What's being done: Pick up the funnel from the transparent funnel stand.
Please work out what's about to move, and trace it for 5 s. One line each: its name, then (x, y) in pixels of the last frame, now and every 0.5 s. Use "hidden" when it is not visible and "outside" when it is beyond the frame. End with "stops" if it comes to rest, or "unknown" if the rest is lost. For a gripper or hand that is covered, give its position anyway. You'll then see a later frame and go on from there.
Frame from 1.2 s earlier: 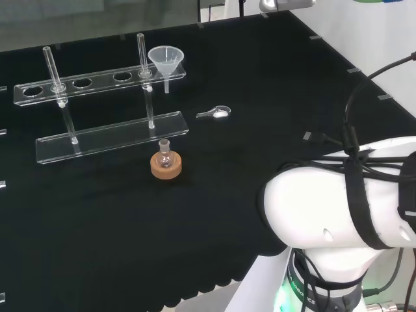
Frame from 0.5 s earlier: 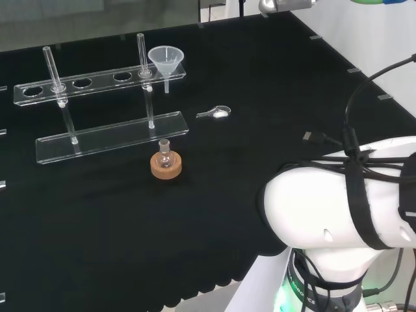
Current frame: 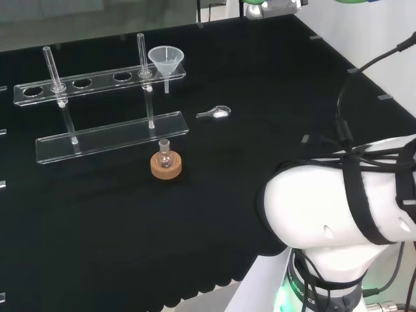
robot's hand: outside outside outside outside (160, 10) (150, 24) (146, 38) (149, 46) (151, 51) (152, 53) (159, 58)

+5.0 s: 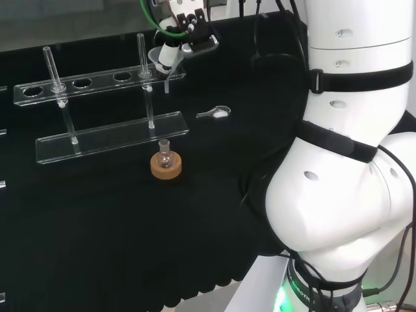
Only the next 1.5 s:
translucent plastic funnel: (166, 61) (165, 62) (164, 49) (163, 28)
robot's hand: (159, 58) (161, 62) (158, 52) (157, 30)

